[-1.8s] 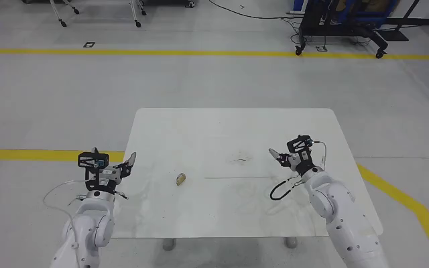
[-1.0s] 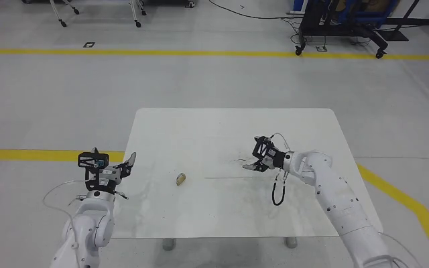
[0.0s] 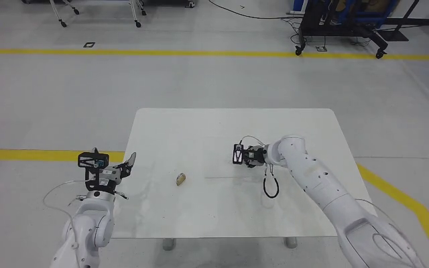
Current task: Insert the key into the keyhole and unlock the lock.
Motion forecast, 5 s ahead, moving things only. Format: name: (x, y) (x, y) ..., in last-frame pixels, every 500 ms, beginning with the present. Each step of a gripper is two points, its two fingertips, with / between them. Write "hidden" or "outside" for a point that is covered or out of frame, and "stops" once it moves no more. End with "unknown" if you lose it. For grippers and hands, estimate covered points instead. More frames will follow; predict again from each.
small silver key: hidden (236, 155) (242, 146) (241, 139) (230, 139) (214, 138) (207, 143) (205, 145) (204, 145) (202, 146) (204, 157)
robot's left gripper: (97, 149)/(140, 154) (97, 149)/(140, 154) (97, 149)/(140, 154) (127, 142)/(160, 149) (157, 140)/(177, 151) (198, 146)/(197, 153) (203, 147)/(206, 151) (205, 146)/(208, 148) (208, 148)/(208, 148) (201, 146)/(201, 146) (204, 172)/(204, 172)
robot's right gripper: (238, 159)/(238, 158) (234, 156)/(234, 155) (242, 144)/(242, 144) (241, 135)/(241, 134) (235, 136)/(235, 136) (215, 133)/(215, 133) (208, 137)/(208, 137) (205, 140)/(205, 140) (206, 140)/(206, 139) (209, 145)/(210, 136) (211, 167)/(216, 152)

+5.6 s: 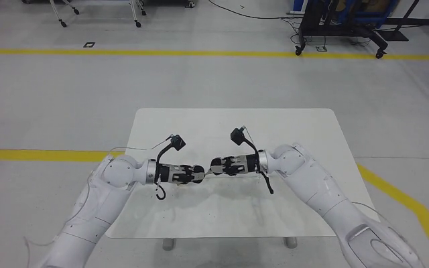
small silver key: (208, 173) (212, 169) (215, 165) (219, 161) (233, 149) (247, 136) (253, 131) stops
brass padlock: (181, 179) (181, 179) (181, 179) (181, 179) (181, 179) (181, 179) (181, 179) (182, 179) (187, 173) (192, 166) (199, 162)
robot's left gripper: (207, 176)/(207, 176) (206, 176)/(206, 176) (207, 175)/(207, 176) (189, 151)/(192, 159) (185, 150)/(190, 159) (170, 164)/(186, 190) (178, 173)/(186, 186) (182, 178)/(183, 179) (189, 172)/(189, 172) (194, 164)/(195, 165) (193, 158)/(194, 158)
robot's right gripper: (210, 170)/(210, 168) (207, 175)/(208, 170) (206, 174)/(206, 174) (222, 160)/(222, 160) (221, 161)/(221, 161) (253, 132)/(253, 132) (255, 131)/(255, 131) stops

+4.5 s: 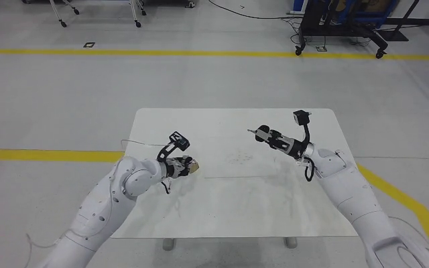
small silver key: (253, 131) (252, 128) (249, 125) (243, 121) (226, 121) (215, 127) (207, 131) (219, 120) (234, 119) (234, 119) (228, 127)
brass padlock: (192, 166) (199, 162) (205, 156) (207, 149) (209, 147) (209, 145) (201, 148) (198, 147) (200, 139) (200, 135) (202, 140)
robot's left gripper: (194, 164)/(195, 165) (193, 158)/(194, 158) (205, 148)/(205, 148) (206, 146)/(206, 146) (206, 143)/(206, 143) (206, 142)/(206, 141) (206, 140)/(206, 140) (204, 141)/(204, 140) (205, 135)/(205, 135) (204, 130)/(204, 130) (210, 144)/(210, 144)
robot's right gripper: (255, 131)/(255, 131) (256, 129)/(256, 129) (250, 124)/(250, 124) (248, 122)/(248, 122) (229, 121)/(229, 121) (217, 128)/(217, 128) (211, 131)/(211, 131) (223, 121)/(223, 121) (237, 119)/(236, 119) (238, 119)/(238, 119) (219, 134)/(219, 133)

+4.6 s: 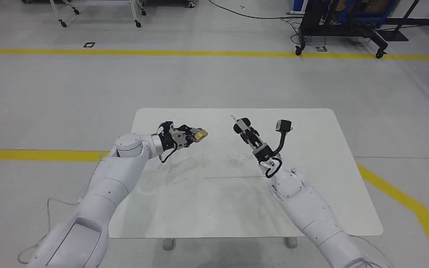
small silver key: (234, 119) (227, 129) (220, 139) (219, 150) (219, 161) (219, 165) stops
brass padlock: (200, 135) (203, 141) (206, 147) (209, 152) (212, 156) (213, 159) stops
robot's left gripper: (204, 130)/(204, 130) (213, 147)/(213, 147) (213, 146)/(213, 146) (216, 155)/(217, 155) (217, 155)/(217, 155) (218, 156)/(218, 156) stops
robot's right gripper: (238, 119)/(238, 119) (218, 138)/(218, 137) (220, 142)/(220, 142) (224, 155)/(224, 155) (220, 165)/(220, 164) stops

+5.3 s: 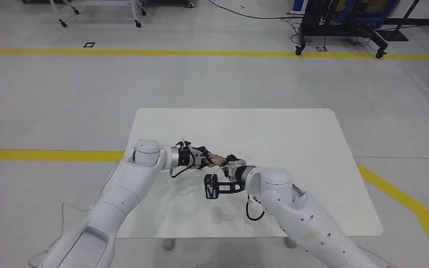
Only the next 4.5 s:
small silver key: (221, 163) (217, 157) (219, 147) (219, 148) (219, 149) (220, 149) (219, 150) (219, 158) (229, 163) (227, 159)
brass padlock: (216, 159) (212, 153) (214, 142) (214, 143) (214, 144) (215, 143) (214, 143) (216, 149) (223, 157) (221, 155)
robot's left gripper: (219, 157)/(220, 157) (219, 151)/(219, 151) (217, 138)/(217, 137) (216, 137)/(216, 137) (218, 140)/(218, 140) (218, 137)/(218, 137) (217, 134)/(217, 134) (217, 139)/(217, 139) (225, 151)/(225, 151) (216, 151)/(236, 145)
robot's right gripper: (219, 164)/(219, 160) (223, 181)/(220, 145) (217, 174)/(233, 137) (220, 155)/(228, 142) (218, 153)/(222, 147) (220, 150)/(220, 150) (222, 152)/(222, 152) (237, 164)/(260, 136) (248, 169)/(277, 135) (248, 169)/(277, 135)

